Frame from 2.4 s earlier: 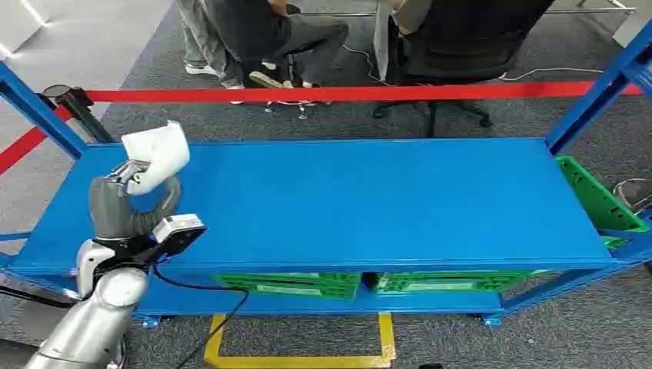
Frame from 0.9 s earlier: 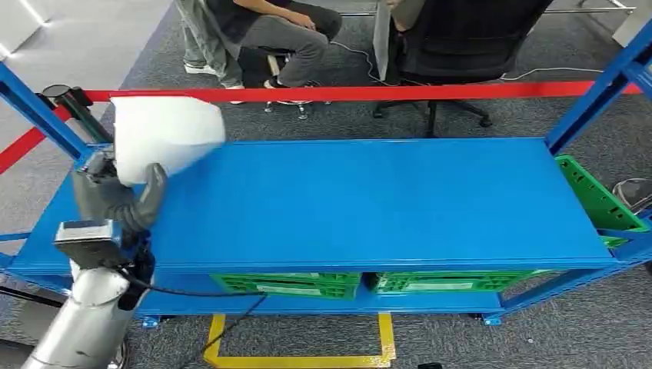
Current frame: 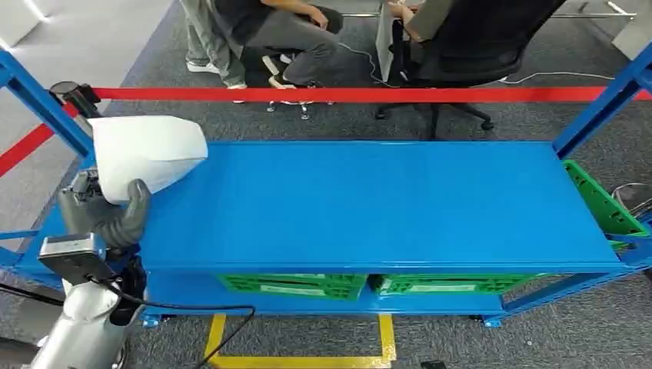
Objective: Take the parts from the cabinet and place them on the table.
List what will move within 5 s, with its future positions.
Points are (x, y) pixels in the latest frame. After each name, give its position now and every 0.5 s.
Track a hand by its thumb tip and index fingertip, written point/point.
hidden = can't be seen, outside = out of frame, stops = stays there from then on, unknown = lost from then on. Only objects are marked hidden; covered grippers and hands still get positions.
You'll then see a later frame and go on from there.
white plastic mirror cover: (144, 153) (136, 152) (127, 150) (124, 152) (123, 156) (128, 159) (130, 160) (120, 162) (126, 165) stops
left robot hand: (137, 182)/(110, 175) (131, 181)/(104, 174) (127, 177)/(99, 172) (126, 180)/(97, 175) (124, 184)/(95, 179) (127, 186)/(98, 181) (126, 188)/(97, 184) (118, 191)/(90, 186) (122, 194)/(93, 189) stops

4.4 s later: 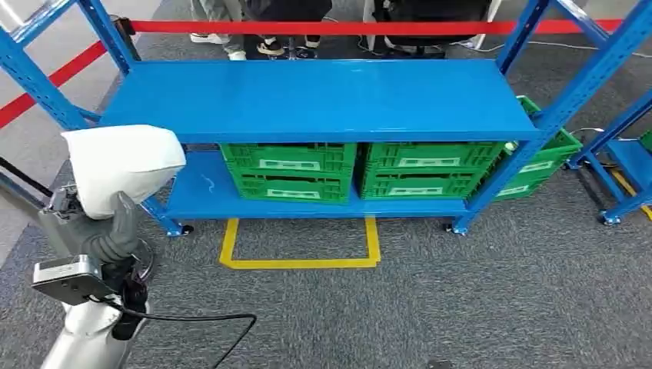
white plastic mirror cover: (122, 166) (126, 167) (130, 168) (128, 168) (123, 167) (112, 167) (105, 167) (106, 166) (94, 166) (78, 167) (70, 168)
left robot hand: (119, 194)/(90, 189) (123, 195)/(93, 189) (128, 196)/(97, 190) (126, 196)/(96, 190) (121, 194)/(91, 188) (113, 193)/(82, 188) (107, 195)/(75, 190) (106, 194)/(74, 190) (94, 193)/(62, 191) (81, 194)/(48, 192) (74, 196)/(41, 194)

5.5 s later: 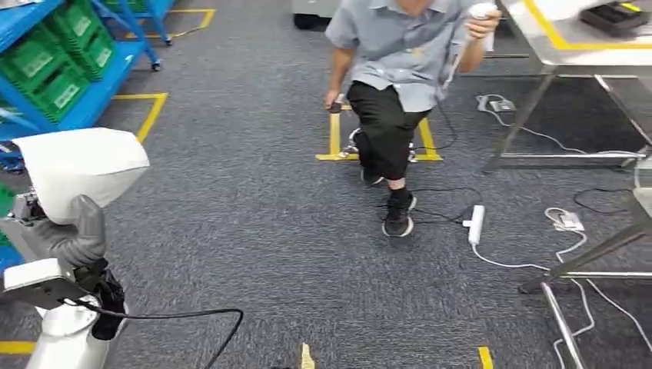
white plastic mirror cover: (80, 170) (75, 171) (78, 174) (77, 174) (75, 174) (67, 175) (52, 178) (45, 181) (43, 182) (37, 183) (35, 184)
left robot hand: (80, 198)/(47, 196) (78, 198)/(45, 196) (79, 202)/(46, 199) (79, 201)/(45, 198) (78, 201)/(44, 198) (72, 201)/(38, 198) (58, 202)/(24, 200) (51, 205)/(17, 203) (49, 207)/(14, 206) (44, 207)/(10, 207) (42, 208)/(8, 207)

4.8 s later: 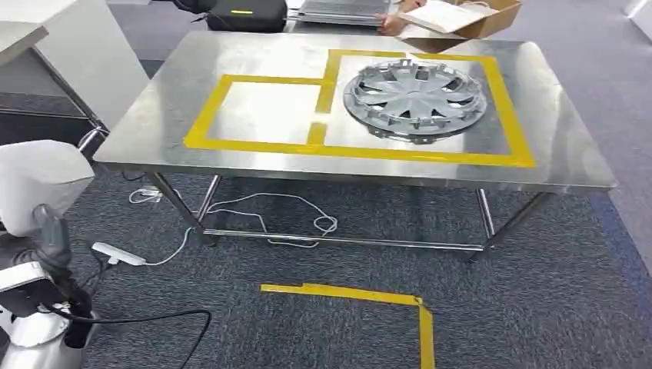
white plastic mirror cover: (35, 183) (34, 184) (21, 177) (10, 171) (8, 168) (8, 169) (10, 171) (16, 172) (21, 171) (52, 151) (86, 130)
left robot hand: (42, 207)/(8, 207) (40, 208)/(7, 207) (23, 200)/(2, 200) (9, 194)/(0, 195) (7, 192)/(0, 193) (5, 191)/(0, 193) (4, 189)/(0, 193) (3, 186)/(0, 190) (15, 181)/(2, 181) (55, 160)/(26, 156) (91, 136)/(62, 134)

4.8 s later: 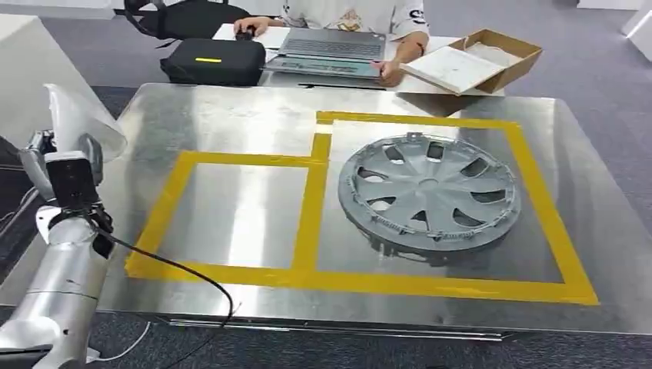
white plastic mirror cover: (83, 130) (94, 128) (142, 118) (208, 136) (237, 142) (253, 139) (257, 135) (249, 144) (239, 150) (246, 179) (273, 198)
left robot hand: (87, 137)/(57, 135) (99, 136)/(72, 133) (139, 124)/(111, 118) (205, 141)/(184, 133) (240, 147)/(221, 136) (256, 146)/(238, 135) (260, 143)/(241, 131) (251, 155)/(232, 143) (241, 161)/(222, 148) (245, 177)/(219, 141) (249, 189)/(211, 141)

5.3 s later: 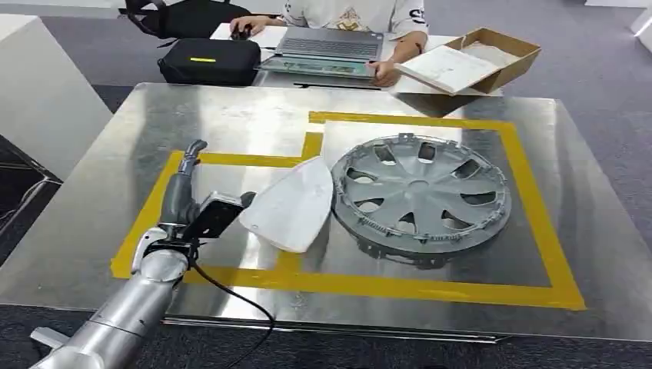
white plastic mirror cover: (291, 207) (262, 209) (264, 203) (273, 196) (282, 189) (285, 169) (287, 146) (282, 126) (286, 108) (289, 94) (291, 85)
left robot hand: (251, 196)/(205, 143) (234, 185)/(183, 138) (224, 176)/(178, 129) (215, 168)/(178, 118) (206, 161)/(177, 107) (207, 159)/(181, 104) (211, 158)/(186, 103) (214, 169)/(188, 115) (195, 192)/(167, 137) (180, 208)/(151, 155) (175, 216)/(147, 164)

